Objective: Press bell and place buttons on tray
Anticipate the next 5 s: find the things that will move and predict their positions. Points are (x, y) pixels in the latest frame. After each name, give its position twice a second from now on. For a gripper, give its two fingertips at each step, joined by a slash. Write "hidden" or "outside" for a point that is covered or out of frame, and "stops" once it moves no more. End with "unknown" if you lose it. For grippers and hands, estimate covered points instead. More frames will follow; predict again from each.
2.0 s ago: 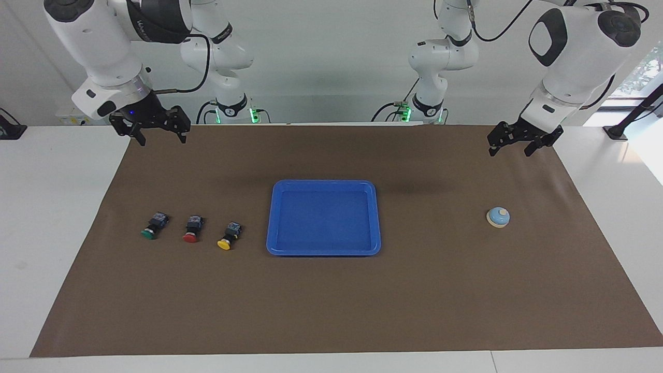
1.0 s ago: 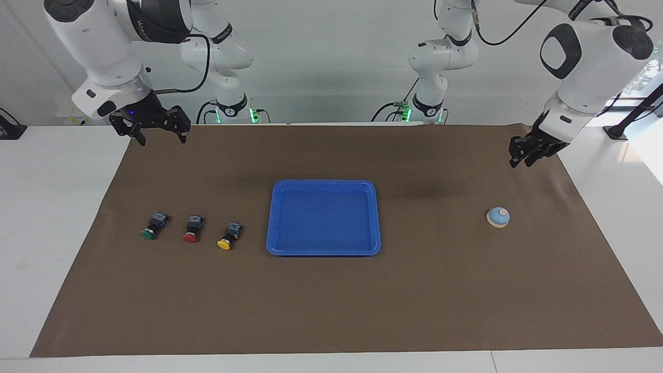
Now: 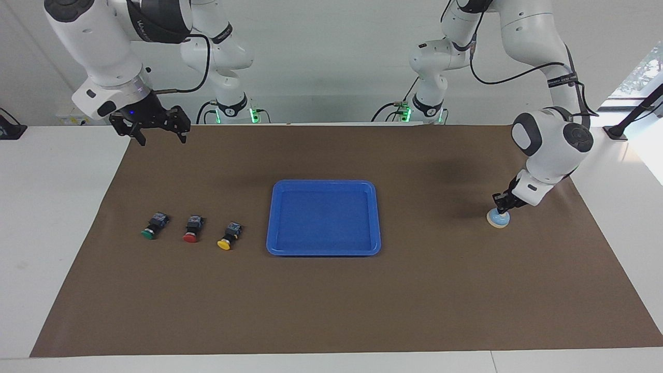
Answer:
yellow push button: (230, 235) (230, 235) (230, 235) (230, 235) (230, 235) (230, 235) (230, 235) (229, 236) (228, 233) (256, 216) (291, 216)
robot's left gripper: (504, 210)/(504, 210) (500, 201)/(514, 200) (500, 152)/(532, 151) (494, 148)/(526, 147) (488, 151)/(520, 150) (487, 148)/(519, 147) (489, 147)/(521, 146) stops
robot's right gripper: (144, 142)/(182, 140) (144, 142)/(182, 140) (144, 142)/(182, 140) (142, 140)/(179, 139) (147, 154)/(184, 152) (196, 206)/(228, 207) (210, 232)/(239, 234) (218, 240)/(241, 242) (224, 240)/(234, 241) (240, 219)/(251, 220) (290, 220)/(300, 221)

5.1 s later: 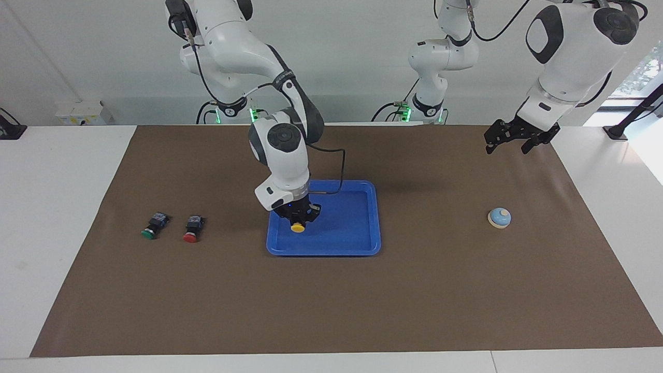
red push button: (193, 229) (193, 229) (193, 229) (193, 229) (193, 229) (193, 229) (194, 229) (224, 217) (293, 203) (322, 214) (327, 219)
robot's right gripper: (293, 224)/(303, 226) (293, 227)/(302, 229) (267, 210)/(295, 218) (183, 209)/(215, 214) (168, 224)/(197, 227) (177, 227)/(205, 229) (188, 231)/(201, 232) (207, 220)/(221, 221) (288, 201)/(302, 202) (319, 217)/(332, 218) (317, 218)/(334, 221)

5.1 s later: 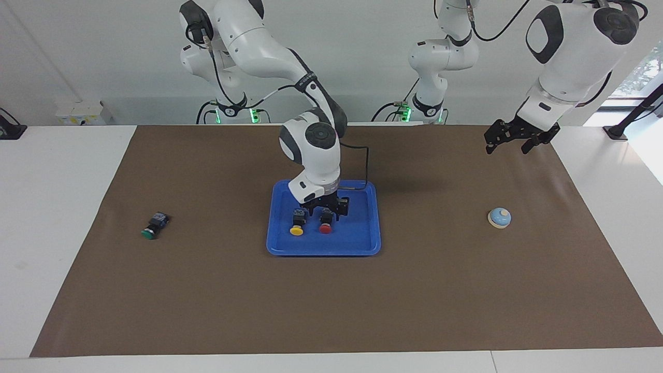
green push button: (154, 226) (154, 226) (154, 226) (154, 226) (154, 226) (152, 227) (156, 226) (186, 222) (261, 213) (331, 209) (349, 213)
robot's right gripper: (313, 215)/(336, 220) (246, 204)/(277, 211) (153, 210)/(186, 213) (133, 218)/(162, 224) (136, 223)/(163, 229) (141, 229)/(162, 234) (149, 231)/(159, 233) (173, 228)/(182, 230) (265, 216)/(276, 218) (328, 217)/(339, 218) (344, 221)/(353, 221)

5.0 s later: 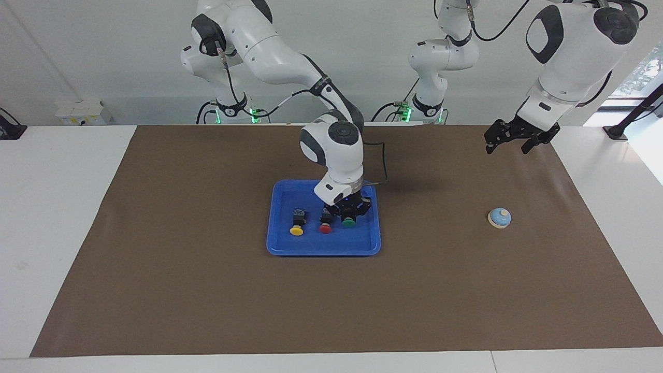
robot's right gripper: (344, 221)/(353, 221) (344, 219)/(357, 219) (317, 208)/(346, 214) (242, 190)/(274, 195) (173, 163)/(210, 161) (153, 129)/(192, 127) (153, 140)/(190, 139) (147, 140)/(185, 140) stops

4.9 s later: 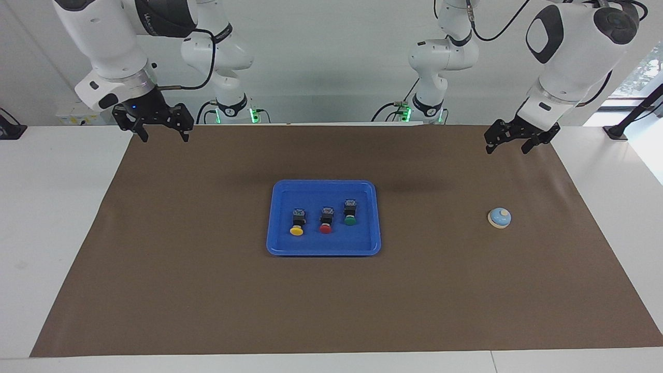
robot's left gripper: (492, 150)/(525, 149) (492, 150)/(525, 149) (492, 150)/(525, 149) (492, 150)/(525, 149) (492, 150)/(525, 149) (492, 150)/(525, 149) (498, 154)/(523, 153) (522, 185)/(522, 185) (511, 205)/(511, 205) (507, 211)/(508, 211) (506, 199)/(529, 196)

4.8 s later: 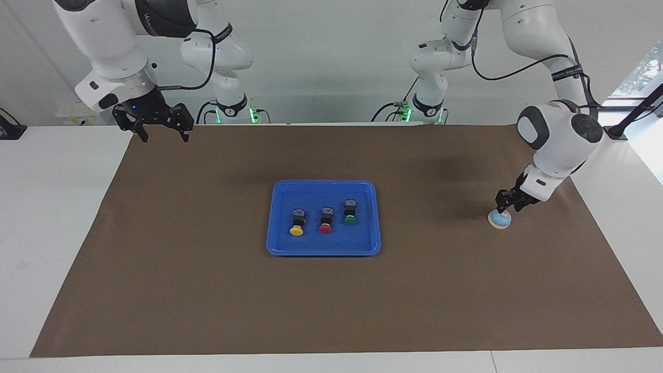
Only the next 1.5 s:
robot's left gripper: (504, 209)/(519, 207) (513, 159)/(544, 157) (503, 149)/(535, 149) (503, 147)/(537, 147)

